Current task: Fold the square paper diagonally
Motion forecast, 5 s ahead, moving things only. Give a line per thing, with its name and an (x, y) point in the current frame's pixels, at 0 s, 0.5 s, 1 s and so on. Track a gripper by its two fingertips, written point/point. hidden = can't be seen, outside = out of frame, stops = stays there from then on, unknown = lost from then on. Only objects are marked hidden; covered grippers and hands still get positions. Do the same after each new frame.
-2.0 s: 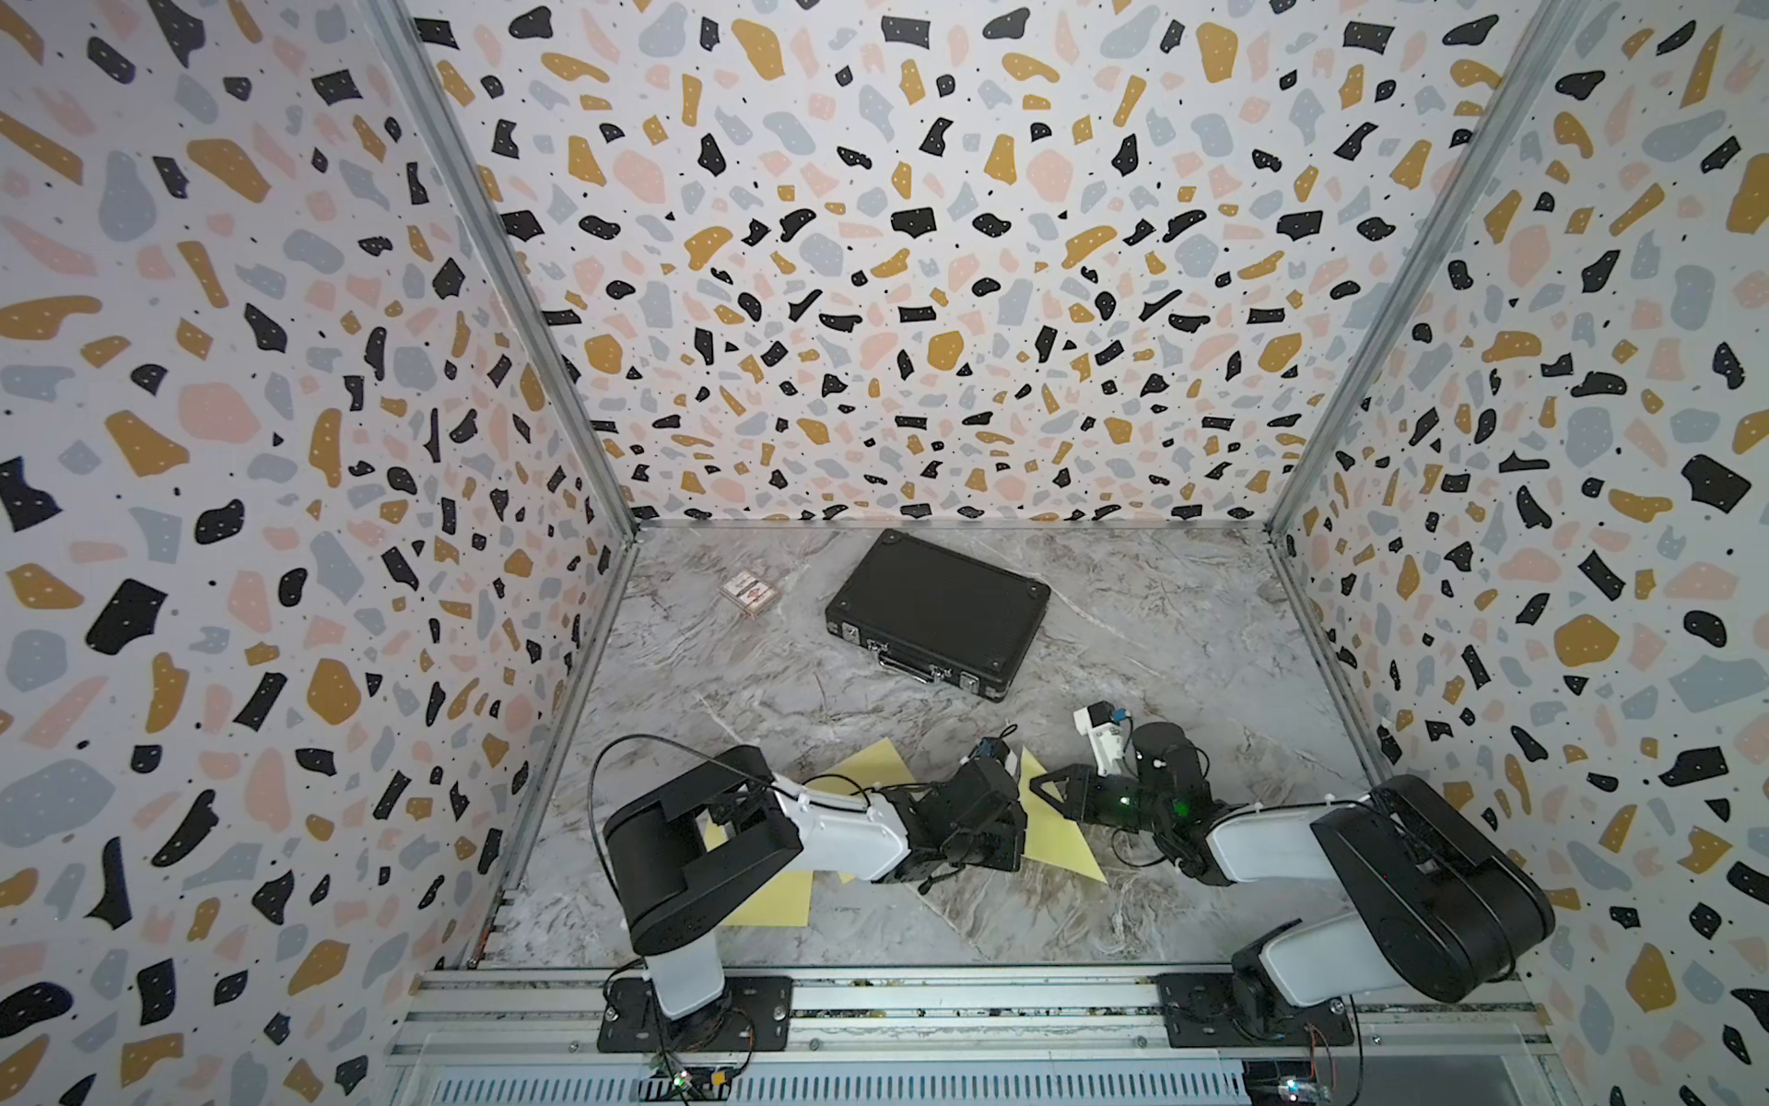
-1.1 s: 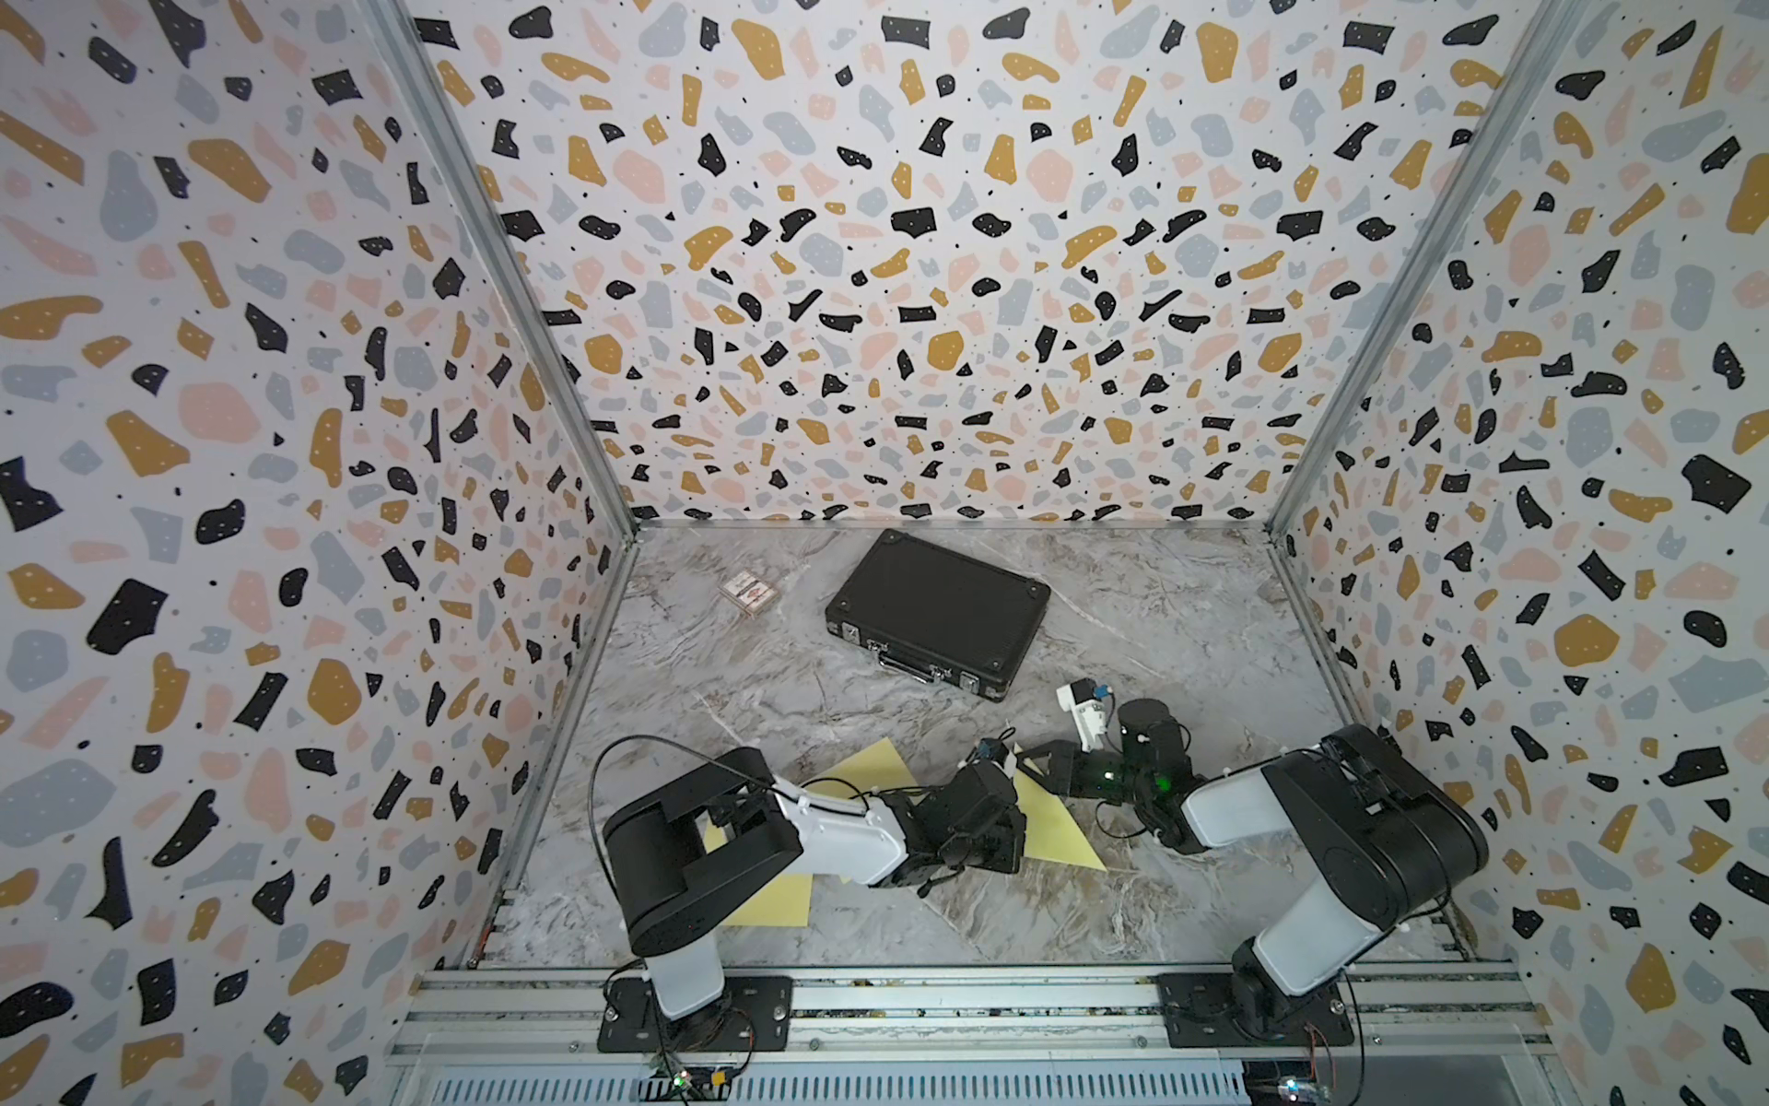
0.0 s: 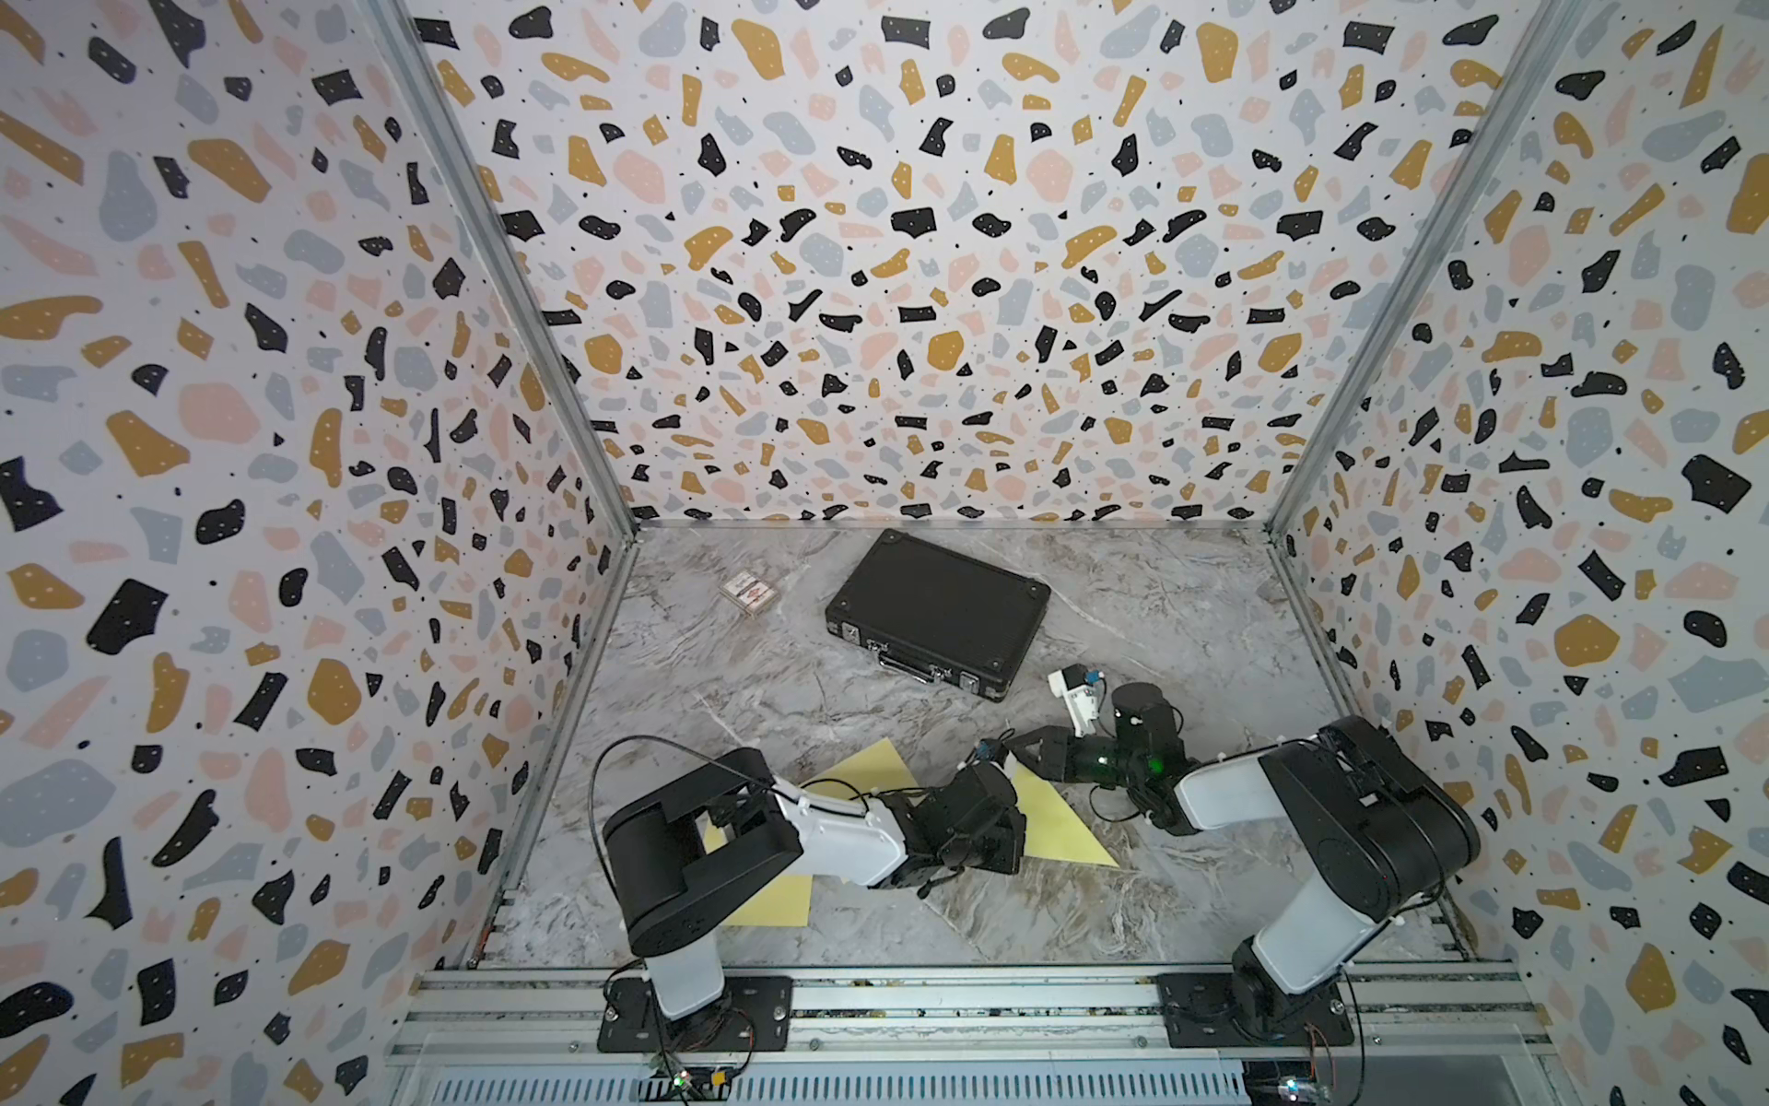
robot's right gripper: (1004, 746)/(1014, 746) (1004, 751)/(1019, 752) (1015, 758)/(1035, 757) (1021, 765)/(1038, 765) (1010, 768)/(1024, 768) (1027, 773)/(1048, 776) (1062, 820)/(1090, 829) (1071, 846)/(1098, 861) (1048, 826)/(1067, 842) (1035, 797)/(1050, 805) (1030, 768)/(1040, 774)

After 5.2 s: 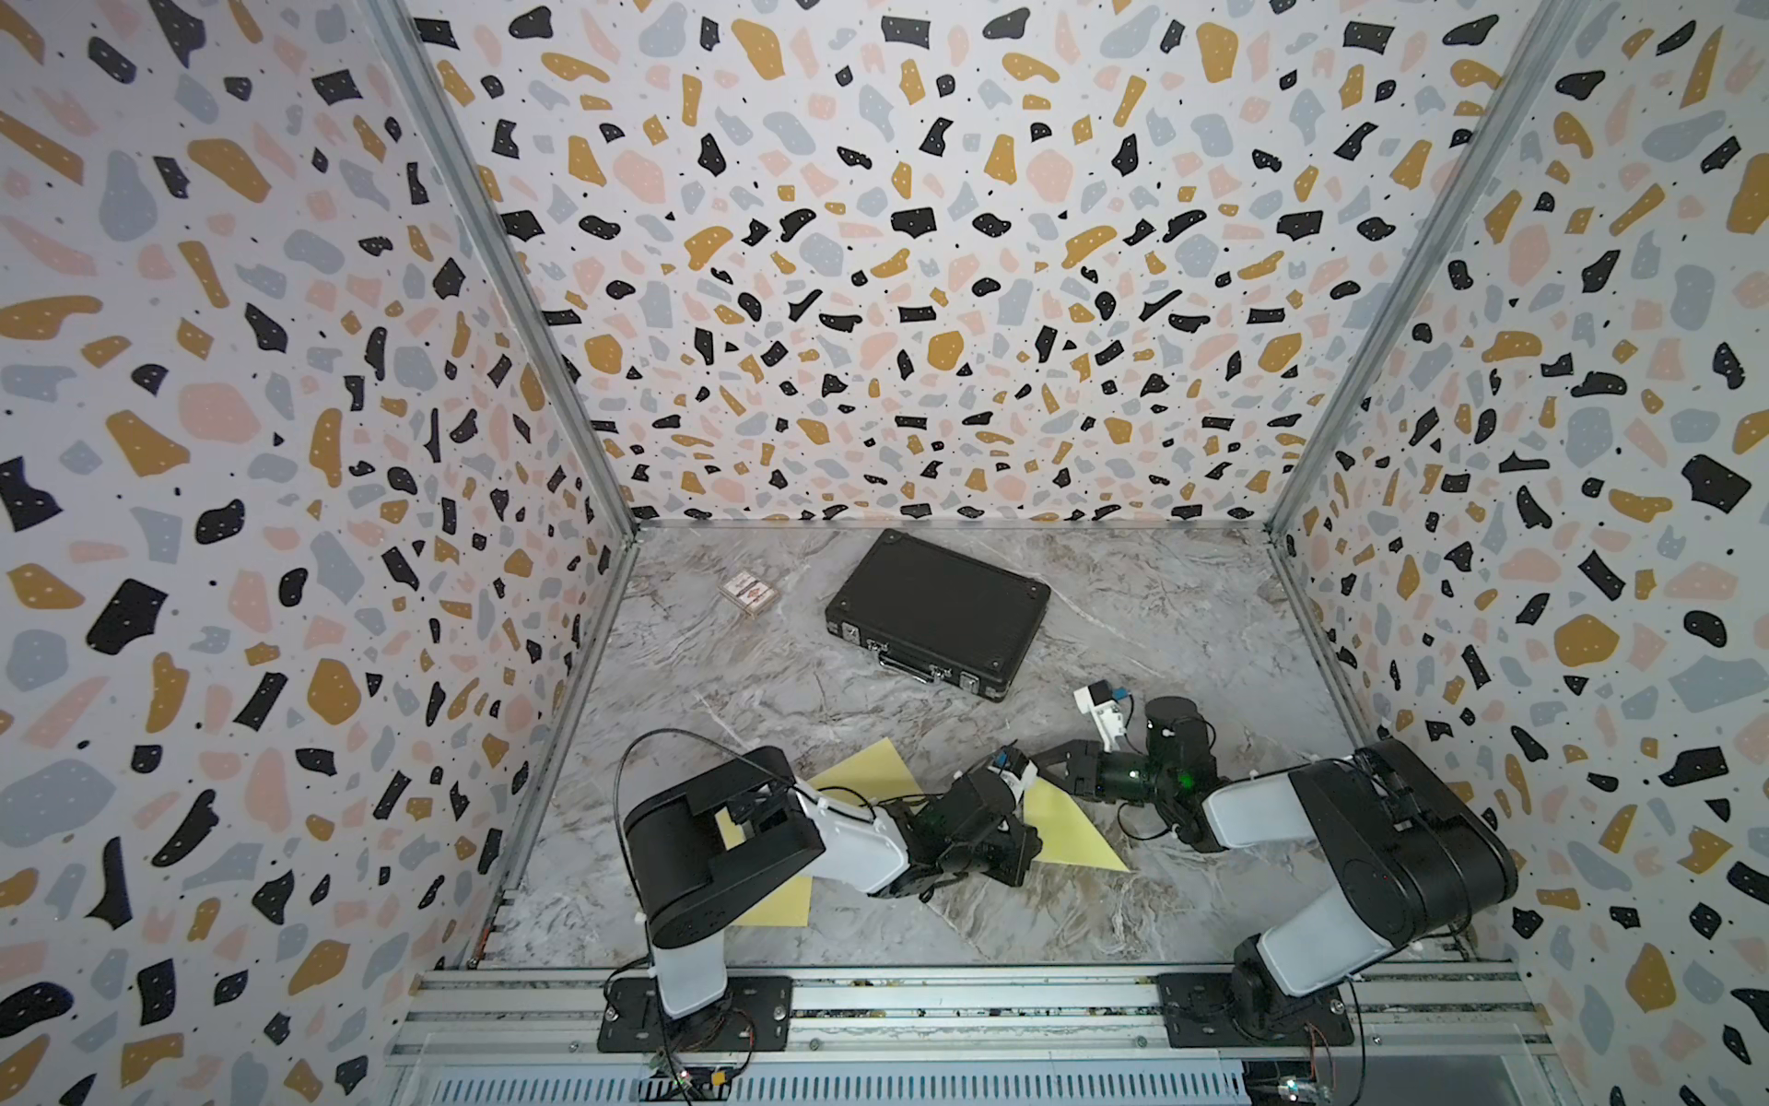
folded yellow paper triangle: (1061, 829) (1061, 829) (1061, 829) (1063, 821) (1074, 830) (1087, 851) (1093, 858) (1101, 863) stops
robot's left gripper: (1036, 854)/(1037, 855) (1036, 854)/(1037, 855) (1035, 855)/(1037, 856) (1037, 871)/(1038, 871) (1023, 893)/(1025, 893) (1056, 867)/(1058, 868) (1067, 866)/(1069, 866) (1072, 865)/(1074, 865) stops
robot's right gripper: (1027, 763)/(1035, 766) (1025, 766)/(1033, 769) (1026, 765)/(1027, 765) (1029, 759)/(1030, 759) (1069, 777)/(1070, 778) (1095, 779)/(1097, 781) (1101, 795)/(1103, 797) (1104, 795)/(1110, 799) (1100, 802)/(1120, 814) (1085, 814)/(1107, 821) (1085, 822)/(1103, 825)

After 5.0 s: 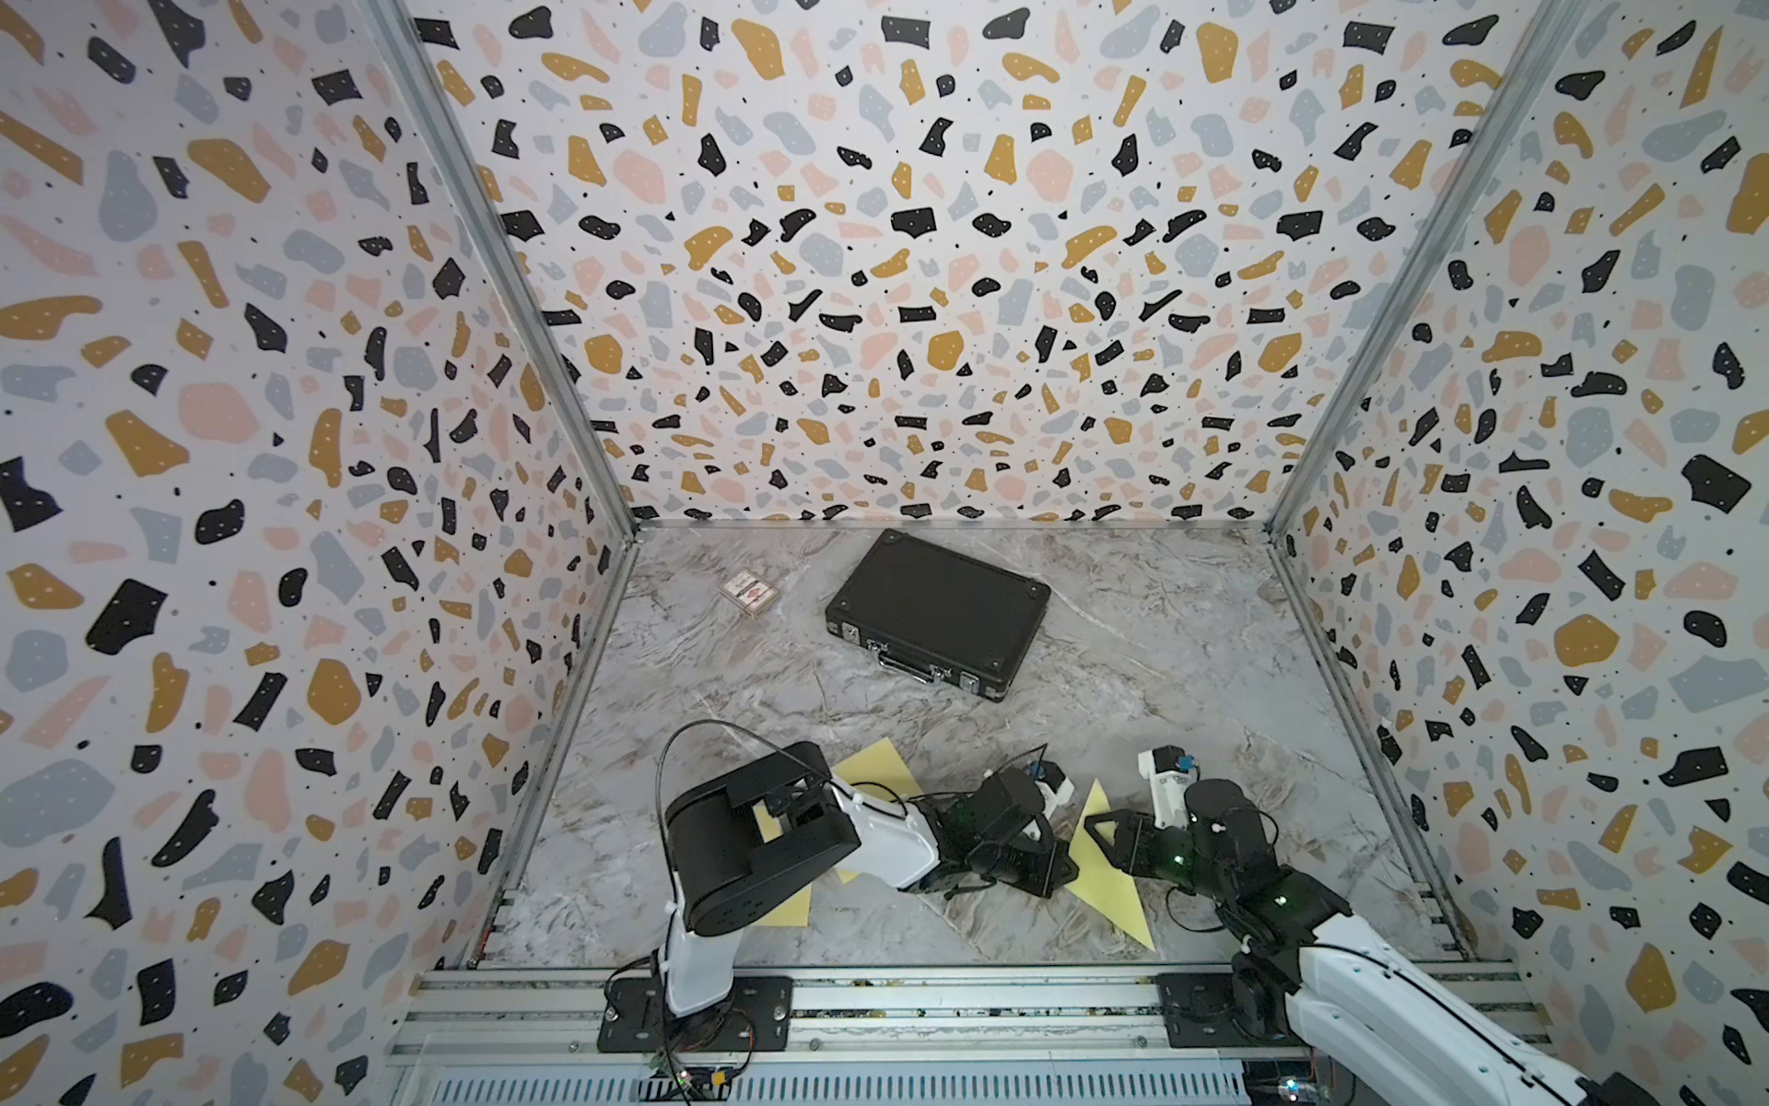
folded yellow paper triangle: (1106, 868) (1099, 853) (1089, 816) (1056, 740) (1043, 719) stops
yellow square paper: (871, 802) (871, 802) (871, 802) (871, 802) (871, 802) (871, 802) (871, 802) (873, 802) (882, 802) (949, 805) (1003, 807)
robot's left gripper: (1078, 876)/(1079, 876) (1074, 876)/(1092, 884) (998, 824)/(1029, 838) (947, 836)/(980, 844) (939, 836)/(971, 843) (935, 837)/(968, 841) (923, 833)/(956, 837) (869, 824)/(901, 822) (865, 832)/(887, 830) (982, 830)/(997, 829) (995, 842)/(1009, 840)
robot's right gripper: (1085, 822)/(1103, 825) (1091, 819)/(1092, 819) (1097, 773)/(1098, 774) (1065, 700)/(1066, 701) (1064, 684)/(1066, 684) (1062, 681)/(1063, 682) (1045, 669)/(1069, 687) (1054, 675)/(1093, 694) (1070, 730)/(1107, 741) (1088, 830)/(1122, 843) (1077, 837)/(1107, 854)

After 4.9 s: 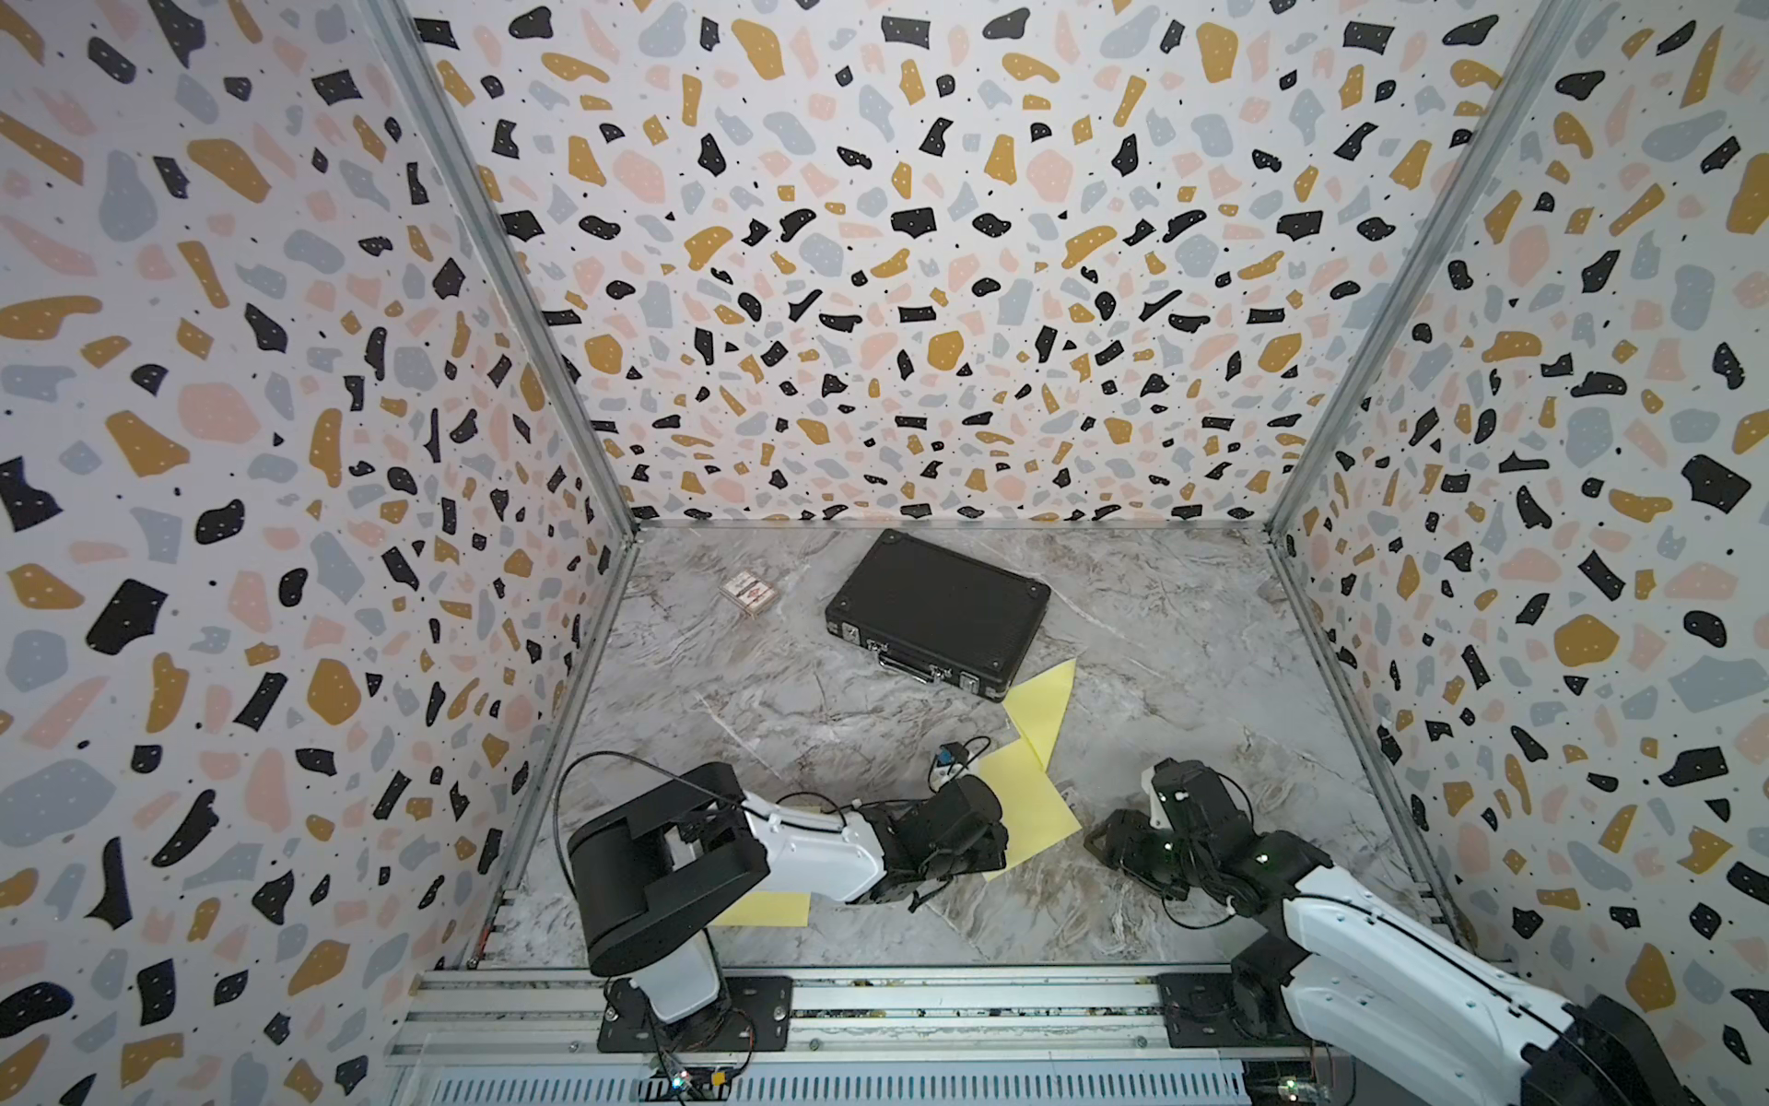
yellow square paper: (1003, 807) (999, 809) (987, 813) (977, 818) (970, 826) (968, 824) (967, 828) (974, 825) (975, 832) stops
robot's left gripper: (995, 840)/(1009, 838) (997, 845)/(1011, 844) (996, 853)/(1010, 851) (988, 857)/(1001, 855) (986, 857)/(999, 855) (986, 859)/(999, 857) (986, 859)/(999, 857) (986, 859)/(999, 857) (985, 862)/(1000, 861) (971, 855)/(990, 857) (894, 837)/(913, 836)
robot's right gripper: (1085, 842)/(1116, 861) (1056, 816)/(1084, 834) (1032, 795)/(1056, 813) (1008, 781)/(1027, 798) (1002, 788)/(1012, 796) (997, 800)/(1014, 811) (986, 786)/(1003, 798) (994, 798)/(1004, 804) (1023, 816)/(1043, 820) (1039, 823)/(1066, 823) (1032, 832)/(1064, 834)

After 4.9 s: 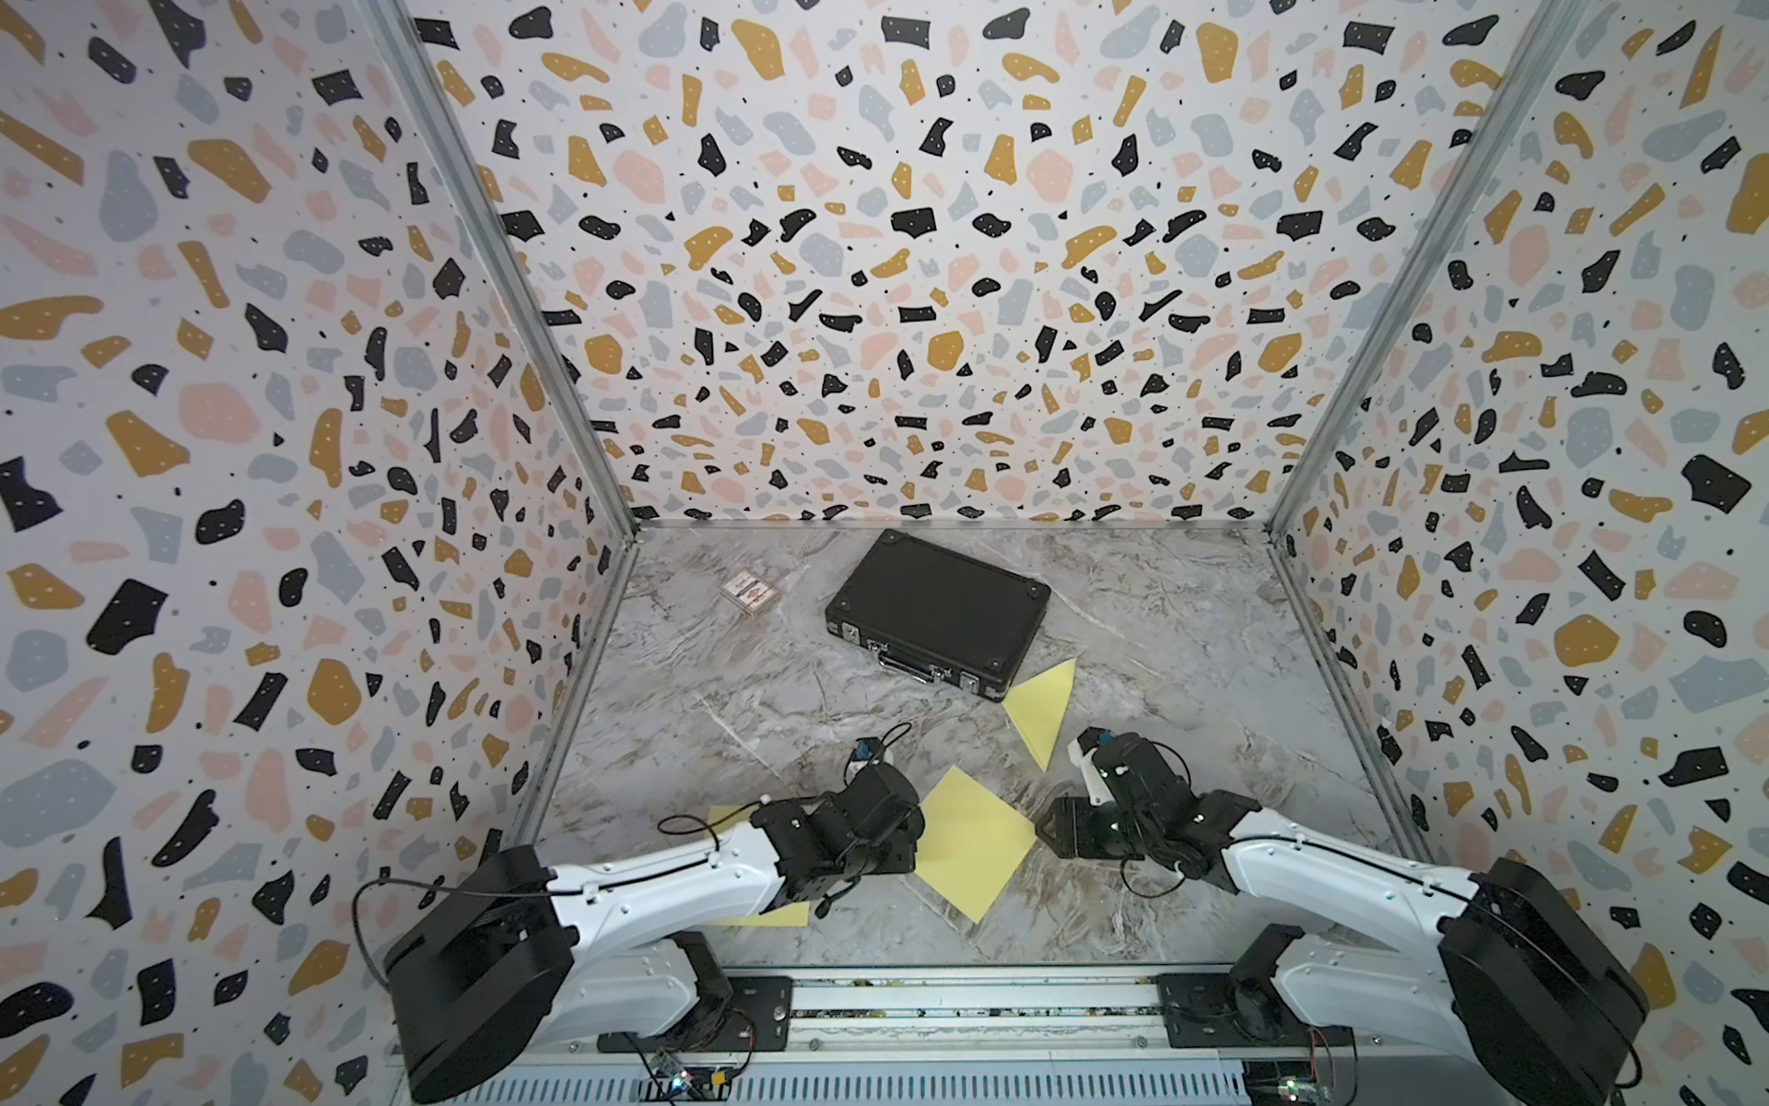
yellow square paper: (967, 843) (970, 843) (968, 833) (952, 817) (951, 813) (962, 811) (972, 810) (1017, 826) (1028, 832) (1042, 840) (1042, 834)
robot's left gripper: (895, 835)/(914, 834) (908, 846)/(922, 846) (917, 844)/(929, 844) (920, 841)/(932, 840) (925, 837)/(936, 836) (926, 836)/(936, 835) (927, 837)/(936, 837) (960, 847)/(969, 849) (972, 852)/(981, 855) (983, 856)/(992, 859) (986, 857)/(994, 860)
robot's right gripper: (1035, 830)/(1068, 831) (1021, 828)/(1052, 831) (1003, 828)/(1035, 832) (962, 791)/(989, 802) (928, 783)/(948, 792) (934, 782)/(957, 789) (973, 781)/(1009, 781) (1035, 818)/(1075, 818) (1067, 831)/(1115, 828) (1062, 821)/(1110, 819) (1056, 811)/(1094, 810)

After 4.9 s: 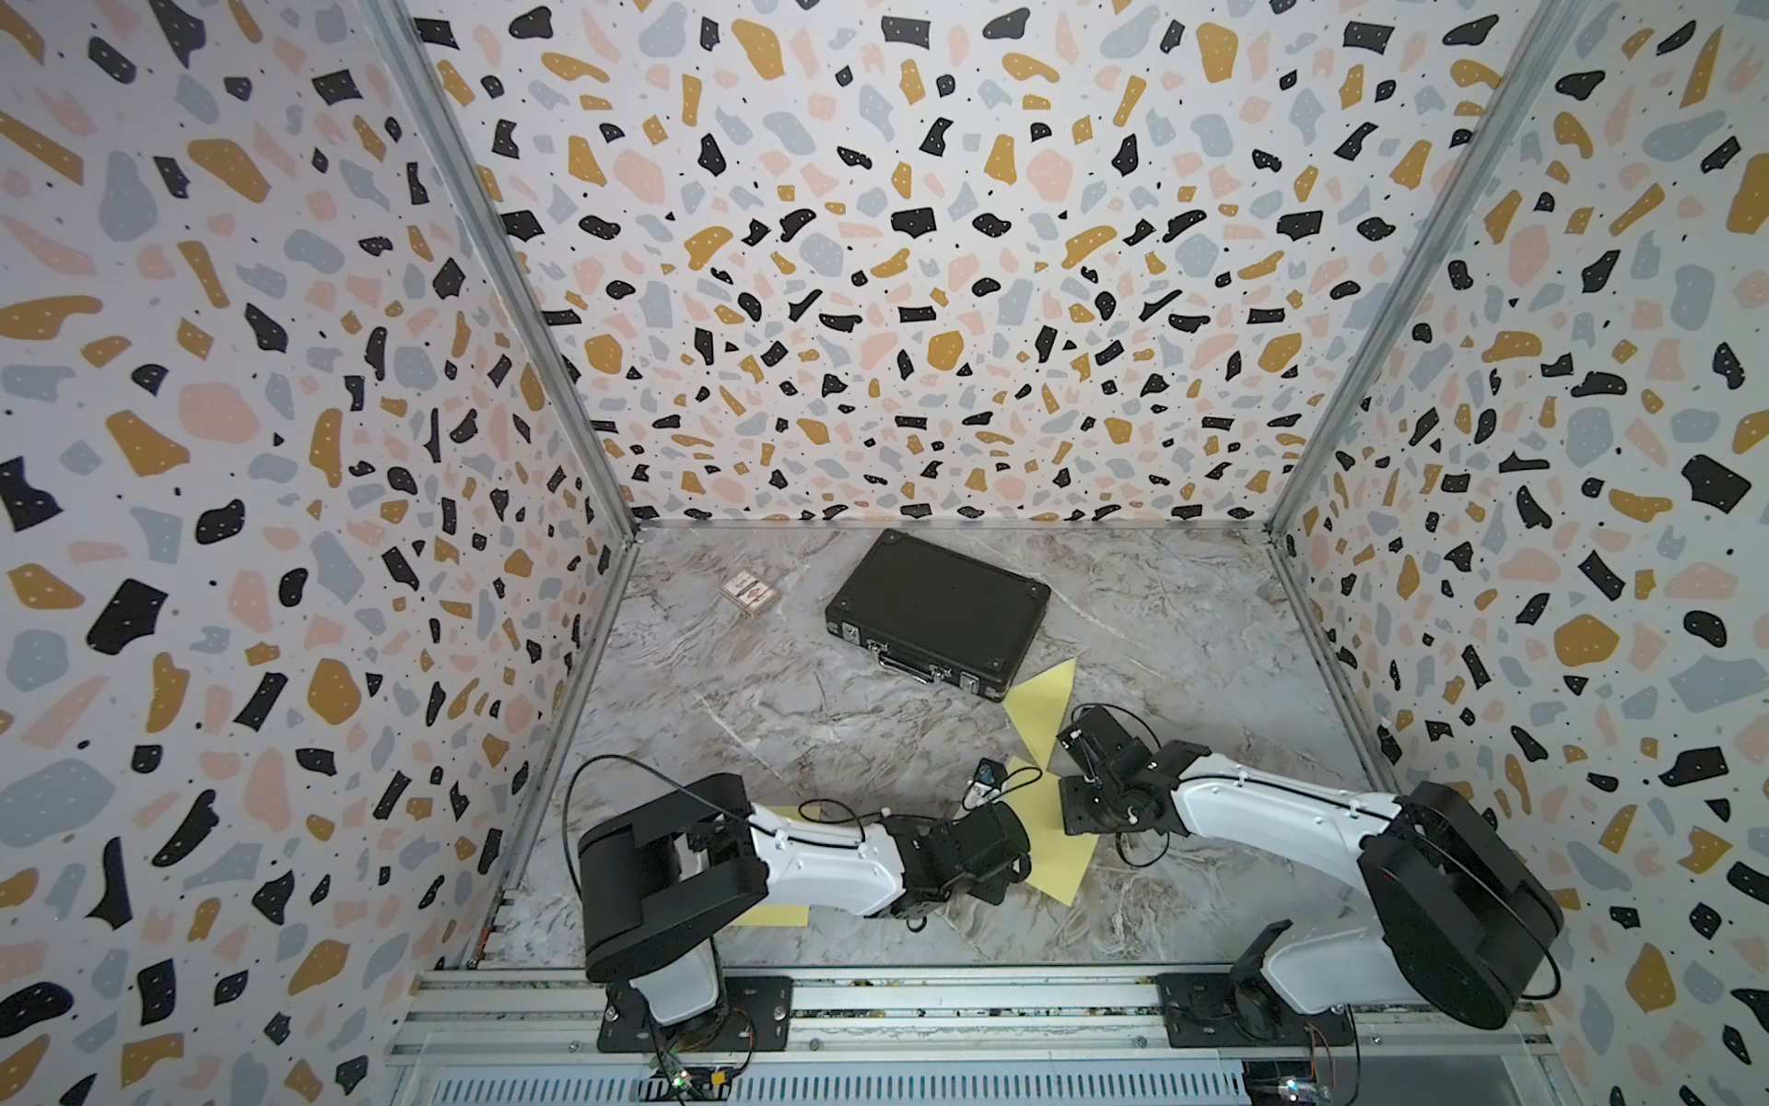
robot's right gripper: (1060, 812)/(1099, 811) (1007, 784)/(1037, 786) (1000, 782)/(1032, 789) (1000, 766)/(1019, 774) (1003, 771)/(1023, 777) (1031, 820)/(1057, 821) (1036, 809)/(1073, 811) (1028, 783)/(1060, 795) (1038, 800)/(1070, 811) (1070, 818)/(1099, 823) (1077, 812)/(1101, 817)

